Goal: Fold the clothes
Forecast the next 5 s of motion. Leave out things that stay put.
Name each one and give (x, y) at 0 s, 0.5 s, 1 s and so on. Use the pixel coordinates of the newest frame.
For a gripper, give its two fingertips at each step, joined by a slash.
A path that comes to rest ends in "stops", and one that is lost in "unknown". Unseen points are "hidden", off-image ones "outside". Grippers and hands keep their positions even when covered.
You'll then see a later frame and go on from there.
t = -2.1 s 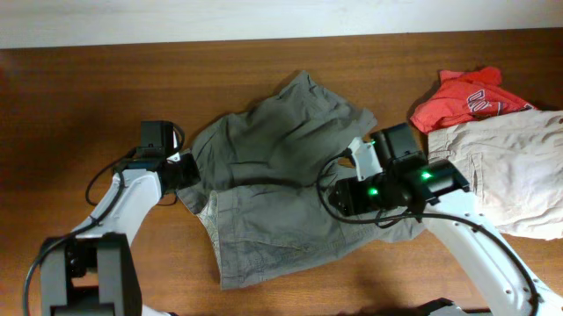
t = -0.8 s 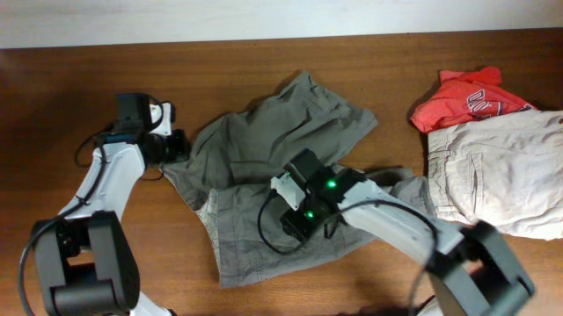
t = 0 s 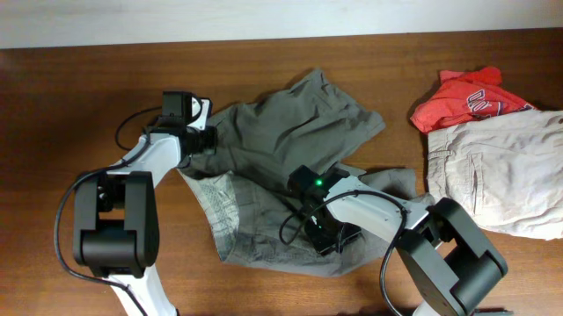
robot's left gripper: (200, 139)/(212, 140) (194, 99)/(208, 100) (187, 106)/(199, 107) (195, 149)/(206, 149) stops
robot's right gripper: (326, 252)/(340, 244) (280, 211)/(302, 194) (242, 218)/(248, 215) (215, 252)/(238, 235) (211, 246)/(231, 231) (231, 251)/(232, 250) (212, 256)/(229, 237) (217, 246)/(234, 234) (247, 253)/(247, 253) (227, 226)/(250, 211) (248, 226)/(265, 214)

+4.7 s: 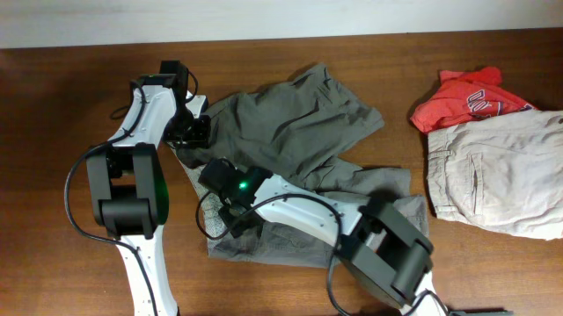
grey shorts: (294, 174) (294, 174) (293, 179) (292, 181) (288, 181) (287, 181) (287, 181) (285, 182) (284, 185) (282, 187) (307, 169)
robot's left gripper: (195, 145)/(206, 145) (195, 145)/(206, 145) (196, 143)/(206, 143) (192, 138)/(210, 137) (166, 115)/(186, 113) (156, 96)/(178, 94) (121, 60)/(149, 60) (93, 63)/(134, 65) (82, 79)/(128, 82) (135, 114)/(165, 114) (156, 115)/(184, 117)
robot's right gripper: (235, 226)/(256, 212) (256, 221)/(260, 219) (253, 255)/(255, 254) (248, 287)/(261, 271) (231, 244)/(238, 236) (235, 243)/(238, 240) (222, 233)/(227, 227) (228, 236)/(233, 231) (228, 230)/(232, 226) (291, 215)/(298, 209) (344, 163)/(351, 162)

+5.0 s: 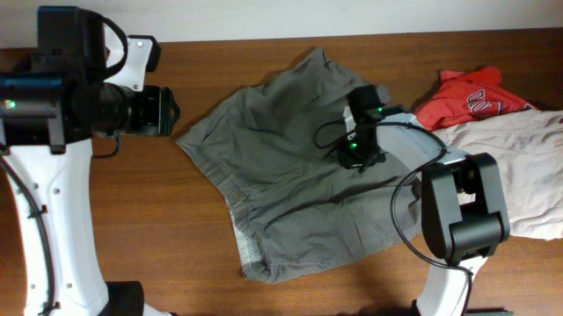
robot's left gripper: (156, 115)/(184, 117) (177, 151)/(200, 151) (234, 231)/(248, 223) (229, 236)/(246, 228) (235, 231)/(254, 224) (239, 227)/(257, 220) (255, 219)/(256, 219) (237, 222)/(240, 221) (215, 246)/(228, 242) (217, 204)/(231, 200) (211, 171)/(219, 170)
robot's right gripper: (344, 163)/(351, 162) (320, 169)/(330, 166) (318, 169)/(329, 166) (318, 170)/(330, 168) (319, 170)/(330, 168) (319, 171)/(330, 168) (320, 171)/(331, 169) (325, 183)/(337, 181) (329, 203)/(341, 200) (319, 197)/(330, 194) (306, 217)/(315, 213)

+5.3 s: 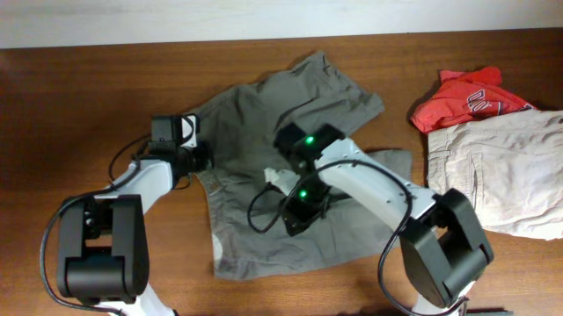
grey shorts: (295, 174) (293, 172) (293, 172) (286, 174) (259, 179) (262, 181) (264, 183) (265, 183) (265, 183) (271, 183) (282, 183)
robot's left gripper: (201, 153)/(208, 152) (194, 139)/(202, 138) (217, 184)/(230, 182) (229, 232)/(239, 230) (177, 218)/(186, 213) (175, 221)/(185, 216) (175, 222)/(184, 218) (160, 144)/(172, 141) (217, 101)/(228, 102) (218, 125)/(225, 126) (204, 127)/(209, 127)
robot's right gripper: (291, 234)/(301, 225) (308, 240)/(319, 231) (292, 175)/(315, 162) (332, 146)/(357, 141) (323, 117)/(347, 115) (322, 142)/(327, 142) (362, 140)/(367, 141) (361, 116)/(363, 116) (317, 83)/(318, 83) (319, 102)/(319, 102) (379, 101)/(379, 101)

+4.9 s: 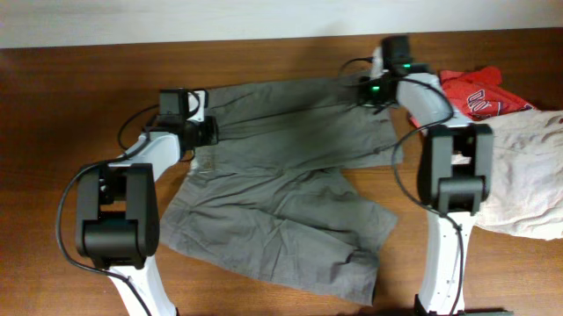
robot's left gripper: (207, 128)/(212, 127) (198, 127)/(203, 126) (198, 127)/(203, 126) (198, 127)/(203, 127) (197, 127)/(203, 126) (197, 127)/(202, 126) (198, 127)/(203, 126) (184, 118)/(202, 114) (147, 109)/(173, 107) (152, 180)/(172, 178) (154, 129)/(164, 129)
robot's right gripper: (368, 100)/(368, 100) (383, 85)/(383, 85) (330, 79)/(330, 79) (391, 92)/(391, 92) (393, 109)/(393, 109) (365, 146)/(365, 146) (387, 149)/(387, 149) (400, 141)/(403, 141) (407, 110)/(418, 111) (406, 136)/(431, 136) (385, 124)/(397, 125)

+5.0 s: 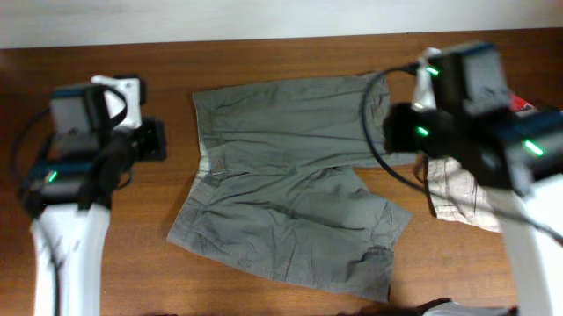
grey shorts: (293, 183) (290, 178) (288, 173) (277, 159) stops
robot's left gripper: (154, 129)/(164, 129) (234, 130)/(234, 130) (236, 134)/(236, 134) (221, 110)/(223, 110) (186, 103)/(202, 102) (182, 109)/(192, 109) (213, 129)/(227, 134) (287, 213)/(300, 224) (299, 240)/(309, 254) (292, 249)/(301, 261) (288, 248)/(294, 255)
robot's right gripper: (385, 124)/(397, 125) (333, 131)/(333, 131) (327, 130)/(327, 130) (317, 119)/(322, 118) (349, 105)/(363, 104) (360, 112)/(379, 110) (400, 151)/(436, 150) (363, 203)/(366, 204) (350, 202)/(350, 202) (363, 195)/(363, 195) (382, 187)/(382, 187)

